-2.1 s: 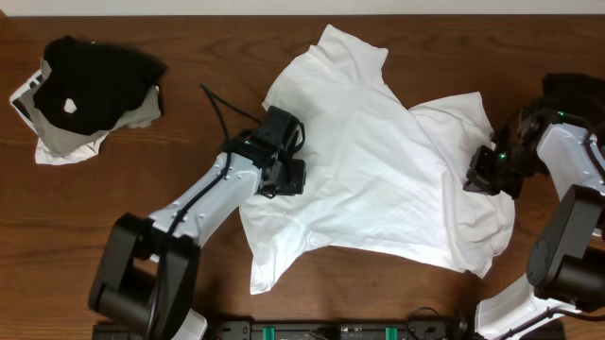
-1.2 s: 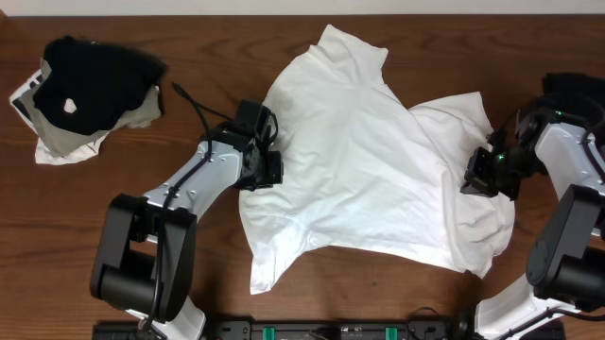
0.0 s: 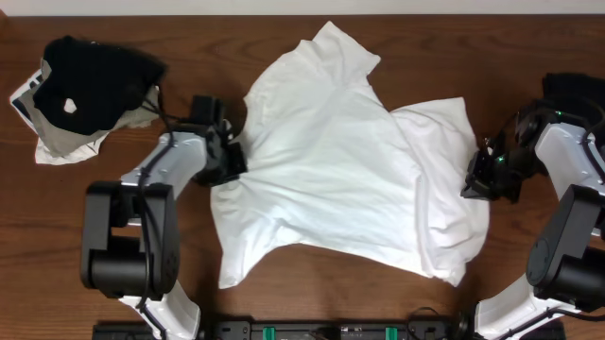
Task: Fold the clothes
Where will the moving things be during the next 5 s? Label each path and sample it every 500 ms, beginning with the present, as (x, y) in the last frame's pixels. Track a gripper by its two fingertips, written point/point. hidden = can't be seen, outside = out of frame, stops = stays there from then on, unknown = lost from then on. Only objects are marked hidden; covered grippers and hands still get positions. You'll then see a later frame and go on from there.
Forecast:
white t-shirt: (344, 167) (327, 168) (309, 170) (292, 171) (292, 171) (292, 171) (293, 169) (295, 164) stops
robot's left gripper: (234, 174)/(235, 174) (207, 177)/(207, 177) (185, 181)/(185, 181) (185, 181)/(185, 181) (185, 181)/(185, 181) (185, 181)/(185, 181) (185, 181)/(185, 181) (185, 181)/(185, 181) (174, 173)/(174, 172) (210, 184)/(211, 184) (223, 194)/(223, 194)
robot's right gripper: (463, 195)/(464, 195) (463, 190)/(467, 193) (438, 160)/(447, 165) (397, 135)/(404, 135) (396, 131)/(396, 131) (388, 144)/(388, 144) (410, 136)/(410, 136) (434, 133)/(434, 133) (453, 112)/(453, 112) (380, 176)/(380, 176) (382, 219)/(382, 219)

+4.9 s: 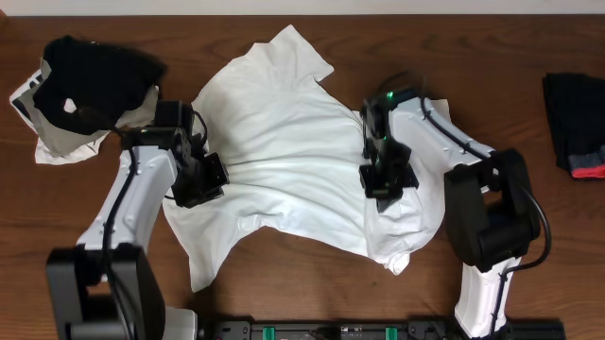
robot's left gripper: (221, 193)/(222, 193) (225, 194)/(226, 194) (227, 200)/(228, 200) (206, 205)/(207, 205) (197, 210)/(198, 210) (195, 223)/(195, 222) (169, 209)/(185, 199) (155, 260)/(195, 232) (189, 300)/(224, 270) (197, 291)/(225, 266) (210, 292)/(236, 269)
robot's right gripper: (381, 212)/(381, 212) (389, 236)/(389, 236) (394, 244)/(394, 244) (412, 241)/(412, 241) (424, 237)/(424, 237) (447, 209)/(447, 209) (462, 177)/(466, 179) (458, 178)/(484, 186) (459, 179)/(484, 187) (455, 174)/(481, 182) (454, 171)/(480, 179)

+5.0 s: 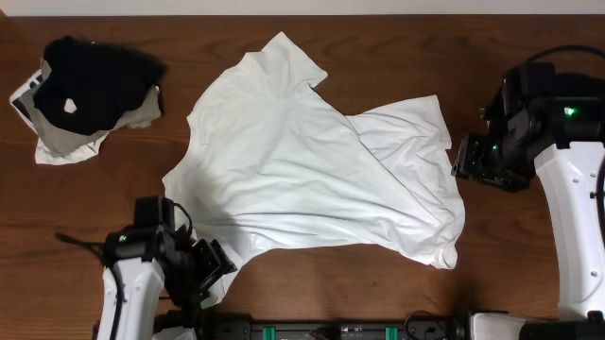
robot's left gripper: (210, 292)/(236, 269) (210, 296)/(235, 273) (209, 294)/(234, 272) (217, 289)/(232, 275) (225, 283)/(226, 282) (223, 253)/(223, 252) (222, 241)/(222, 241) stops
robot's right gripper: (454, 171)/(480, 179) (454, 171)/(480, 179) (454, 172)/(480, 179) (454, 172)/(480, 179) (454, 177)/(480, 184) (455, 196)/(477, 202) (434, 240)/(455, 251) (423, 254)/(441, 268) (425, 262)/(442, 276) (428, 252)/(444, 269) (432, 258)/(440, 267)

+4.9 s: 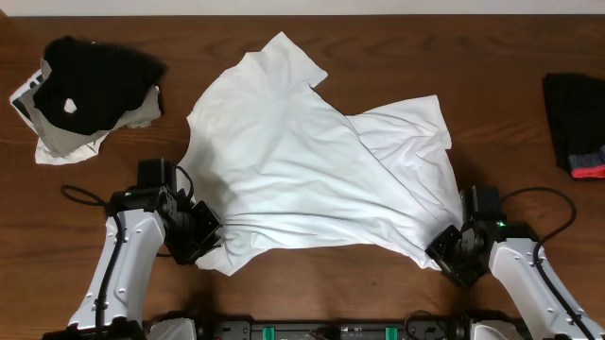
white t-shirt: (303, 169) (304, 170) (304, 170) (305, 163) (306, 155) stops
robot's left gripper: (222, 241)/(222, 241) (220, 252)/(221, 252) (227, 241)/(228, 240) (222, 188)/(222, 187) (191, 178)/(191, 177) (180, 165)/(181, 164) (185, 162)/(185, 161) (189, 169)/(190, 169) stops
robot's right gripper: (430, 256)/(441, 269) (442, 268)/(442, 268) (450, 247)/(451, 248) (449, 212)/(450, 214) (452, 198)/(454, 200) (460, 183)/(460, 183) (439, 172)/(443, 175) (415, 205)/(426, 209) (433, 208)/(446, 214) (432, 190)/(458, 197) (441, 191)/(443, 191)

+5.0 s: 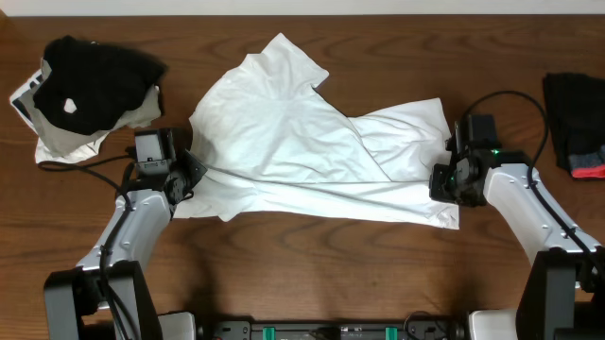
robot's left gripper: (189, 169)/(190, 169) (189, 170)/(190, 169) (190, 170)/(190, 169) (193, 155)/(194, 155) (184, 140)/(185, 139) (182, 146)/(183, 146) (174, 162)/(195, 142) (181, 174)/(204, 152) (192, 193)/(216, 172) (212, 192)/(231, 170) (229, 186)/(245, 169)
robot's right gripper: (441, 191)/(443, 191) (427, 187)/(443, 190) (436, 197)/(436, 197) (437, 184)/(437, 184) (443, 161)/(443, 161) (444, 158)/(444, 158) (440, 167)/(464, 175) (424, 187)/(449, 194) (405, 199)/(428, 206) (387, 199)/(409, 204) (386, 197)/(408, 202)

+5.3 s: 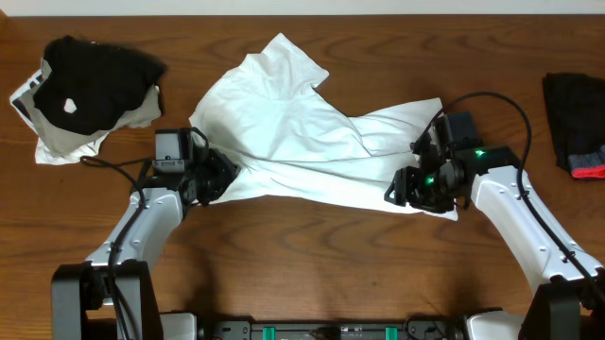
white t-shirt: (307, 144) (307, 144) (306, 143) (305, 143) (305, 143) (305, 143) (305, 143) (312, 145) (319, 149) (326, 152) (331, 154)
robot's left gripper: (234, 172)/(238, 167) (224, 142)/(224, 142) (197, 142)/(209, 129) (194, 154)/(221, 128) (198, 164)/(225, 139) (198, 166)/(226, 141) (197, 168)/(226, 143) (194, 170)/(225, 147) (171, 180)/(200, 154) (170, 160)/(200, 135) (198, 121)/(227, 105)
robot's right gripper: (386, 197)/(408, 202) (386, 197)/(408, 202) (386, 197)/(409, 202) (404, 216)/(429, 225) (411, 205)/(438, 218) (410, 204)/(432, 214) (426, 212)/(431, 214) (450, 210)/(450, 210) (461, 216)/(461, 216) (471, 196)/(492, 204) (441, 130)/(486, 145)

